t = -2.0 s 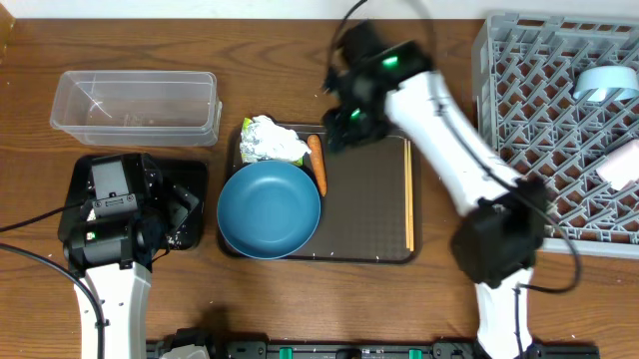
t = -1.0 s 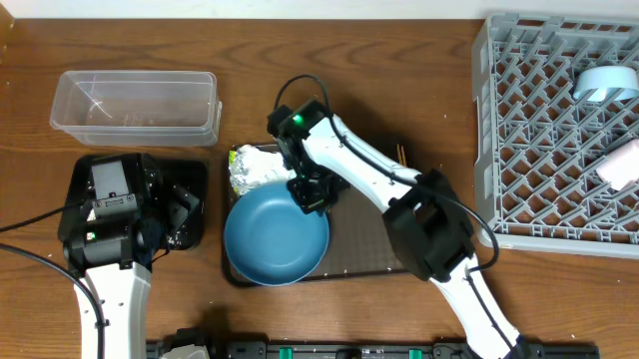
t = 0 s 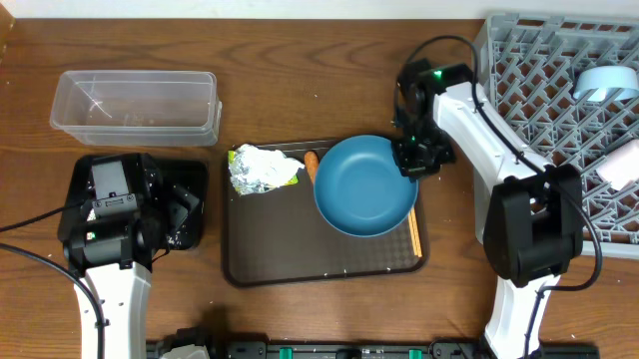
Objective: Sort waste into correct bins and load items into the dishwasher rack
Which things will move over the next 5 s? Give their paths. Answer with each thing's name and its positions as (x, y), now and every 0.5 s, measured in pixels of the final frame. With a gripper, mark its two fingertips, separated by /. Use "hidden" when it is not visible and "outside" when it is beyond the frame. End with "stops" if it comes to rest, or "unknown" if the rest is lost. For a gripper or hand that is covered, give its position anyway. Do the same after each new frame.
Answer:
blue bowl: (365, 185) (374, 189) (374, 189) (375, 189) (379, 191) (382, 172) (435, 110) (488, 87) (499, 96) (514, 99) (515, 93)
robot's right gripper: (413, 180)/(415, 180) (411, 187)/(428, 185) (340, 210)/(370, 195) (324, 233)/(347, 217) (336, 226)/(343, 221) (331, 199)/(331, 199) (392, 113)/(392, 113) (499, 87)/(499, 87) (505, 99)/(505, 99) (511, 103)/(511, 103) (514, 96)/(514, 96)

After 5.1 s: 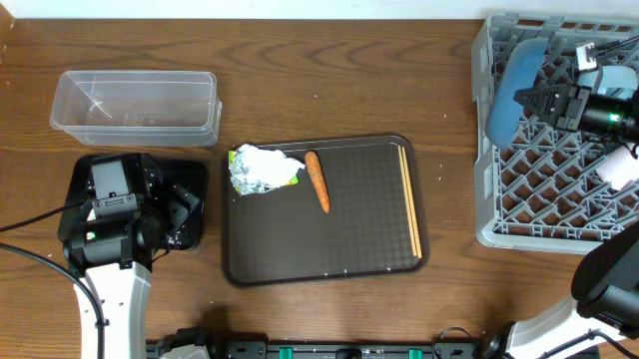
blue bowl: (515, 93) (527, 97) (539, 101) (551, 106) (553, 92) (554, 88) (544, 115) (531, 128) (532, 128) (535, 129) (537, 129)
robot's right gripper: (515, 96)/(515, 96) (516, 103)/(516, 103) (521, 108)/(521, 108) (544, 128)/(544, 128) (561, 96)/(561, 96) (545, 81)/(545, 81) (526, 89)/(526, 89) (507, 105)/(523, 111) (470, 118)/(504, 122) (474, 133)/(491, 135) (487, 121)/(487, 121)

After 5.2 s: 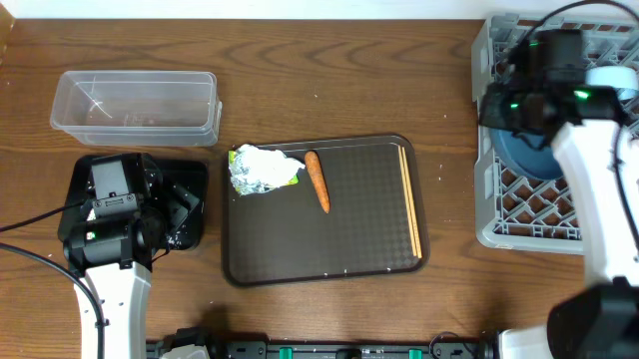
blue bowl: (538, 130) (535, 91) (499, 86) (520, 101) (529, 110) (540, 140) (546, 154) (548, 160) stops
robot's right gripper: (491, 106)/(491, 106) (512, 76)/(512, 76) (497, 77)/(497, 77) (518, 87)/(518, 87) (537, 94)/(537, 94) (568, 116)/(576, 128) (598, 122)/(633, 166) (486, 110)/(531, 126) (389, 158)/(430, 158) (384, 185)/(415, 183) (377, 189)/(406, 187)

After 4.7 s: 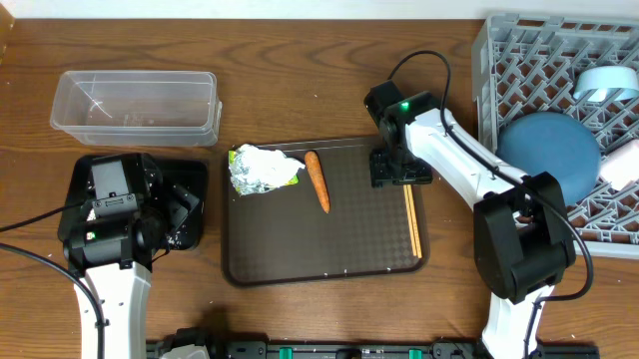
wooden chopstick: (407, 200) (407, 200) (399, 202) (405, 166) (473, 94) (521, 59) (508, 53) (497, 47) stops
robot's right gripper: (381, 183)/(412, 182) (377, 193)/(406, 192) (391, 193)/(397, 193) (392, 182)/(392, 182) (513, 53)/(513, 53) (525, 36)/(525, 36) (506, 45)/(537, 49) (486, 70)/(521, 77) (410, 120)/(438, 121) (388, 180)/(418, 178) (386, 192)/(415, 191)

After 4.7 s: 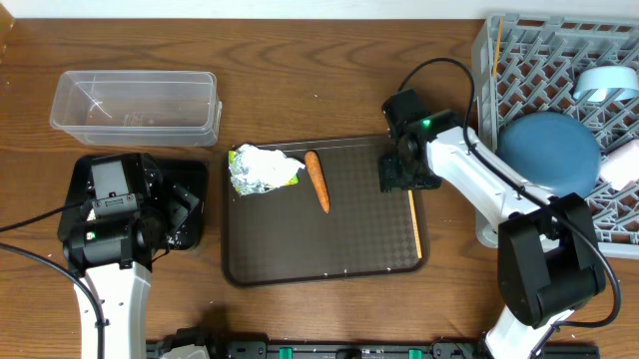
wooden chopstick: (411, 202) (411, 202) (407, 204) (408, 172) (485, 83) (518, 53) hidden hidden hidden (500, 82) (500, 82)
robot's left gripper: (145, 237)/(180, 195) (145, 236)/(180, 195) (145, 236)/(180, 195) (145, 237)/(180, 195) (145, 236)/(180, 195) (145, 236)/(180, 195) (145, 236)/(180, 195) (145, 236)/(180, 195) (145, 236)/(180, 195) (145, 236)/(180, 195) (145, 226)/(177, 183)
robot's right gripper: (386, 184)/(416, 182) (387, 196)/(415, 195) (398, 200)/(409, 200) (399, 192)/(399, 192) (497, 56)/(497, 56) (529, 40)/(531, 41) (512, 54)/(528, 57) (485, 59)/(513, 66) (347, 126)/(389, 118) (382, 107)/(430, 104) (460, 99)/(509, 109)

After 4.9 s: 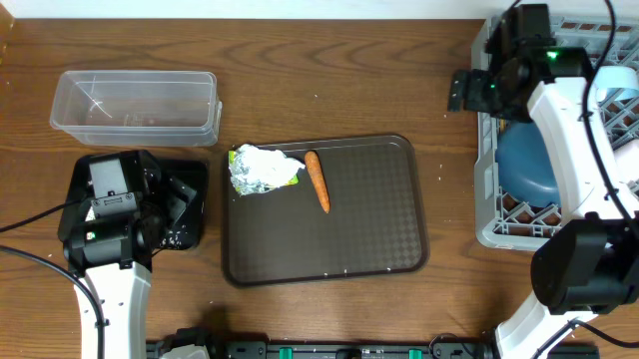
carrot: (318, 181) (318, 181) (318, 181) (318, 181) (318, 181) (309, 181) (244, 181) (179, 182) (151, 189) (156, 201) (157, 204)
robot's left gripper: (144, 229)/(177, 186) (200, 205)/(230, 169) (268, 180)/(309, 164) (289, 180)/(333, 168) (303, 188)/(341, 177) (311, 181)/(328, 176) (318, 179)/(327, 177) (197, 162)/(205, 155) (131, 200)/(135, 191) (136, 214)/(151, 187) (149, 185)/(178, 144)

